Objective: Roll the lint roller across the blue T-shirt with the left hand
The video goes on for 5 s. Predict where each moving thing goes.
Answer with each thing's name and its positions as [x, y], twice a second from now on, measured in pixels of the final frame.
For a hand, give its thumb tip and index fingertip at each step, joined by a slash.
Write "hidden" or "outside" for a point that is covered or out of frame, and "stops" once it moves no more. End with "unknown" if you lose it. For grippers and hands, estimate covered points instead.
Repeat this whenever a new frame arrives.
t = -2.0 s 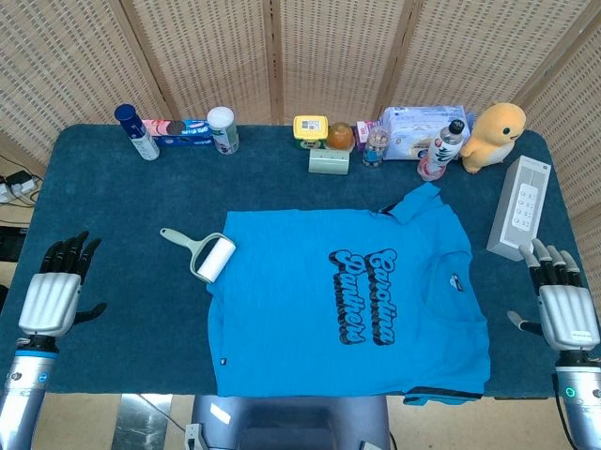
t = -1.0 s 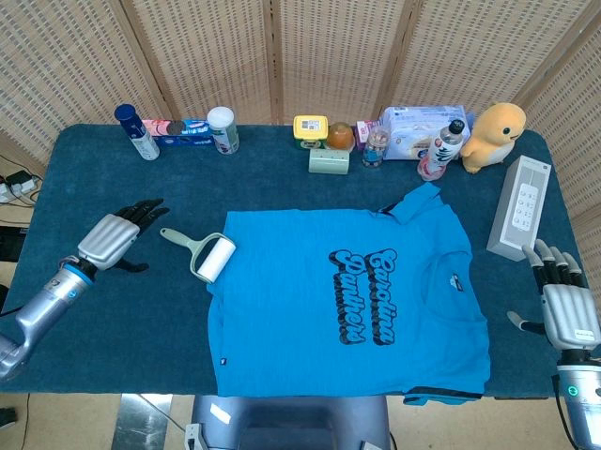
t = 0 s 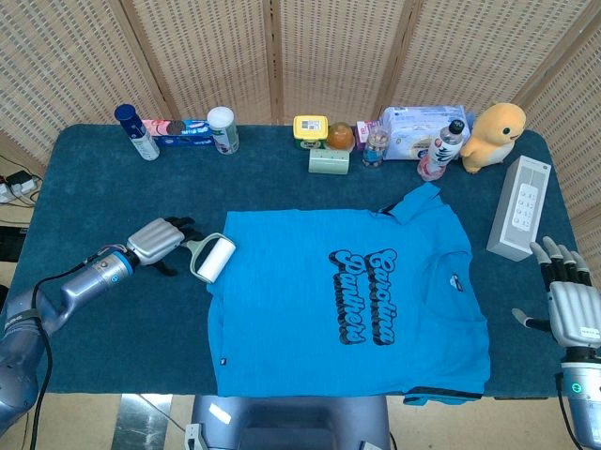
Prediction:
pale green lint roller: [204, 254] [198, 257] [198, 257] [202, 254] [204, 251] [209, 245] [211, 234] [205, 236] [214, 240] [226, 247] [245, 251]
left robot hand: [177, 274]/[203, 236] [179, 270]/[195, 238] [183, 263]/[195, 239] [187, 256]/[197, 237] [190, 253]/[198, 235] [194, 248]/[202, 229] [196, 238]/[206, 217] [191, 240]/[200, 220] [200, 245]/[207, 226] [212, 252]/[217, 232] [230, 257]/[235, 238]

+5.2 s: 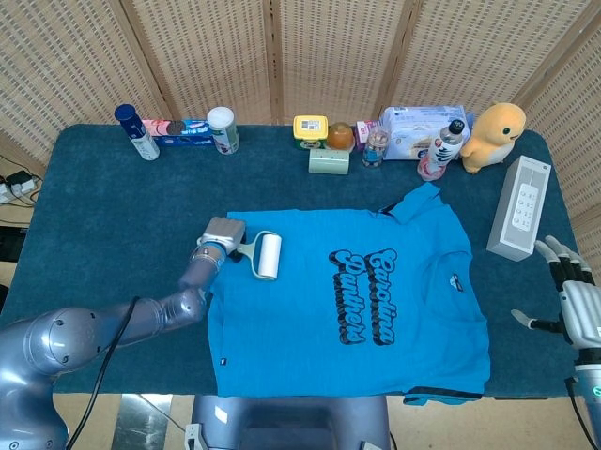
pale green lint roller: [254, 252] [277, 255] [299, 258] [321, 261] [333, 267] [319, 268] [288, 261] [251, 257] [228, 253] [219, 256] [212, 261]
left robot hand: [239, 258]/[243, 239] [262, 260]/[267, 242] [284, 262]/[290, 244] [307, 266]/[313, 248] [318, 271]/[325, 253] [304, 272]/[311, 254] [273, 267]/[280, 248] [237, 263]/[242, 243] [214, 258]/[220, 238] [203, 261]/[213, 223] [181, 271]/[195, 209]
right robot hand: [512, 310]/[535, 242] [515, 310]/[540, 241] [517, 309]/[543, 240] [520, 309]/[547, 240] [524, 309]/[553, 241] [525, 309]/[555, 240] [524, 309]/[553, 240] [524, 309]/[553, 240] [522, 311]/[551, 241] [519, 312]/[546, 242] [516, 314]/[541, 244]

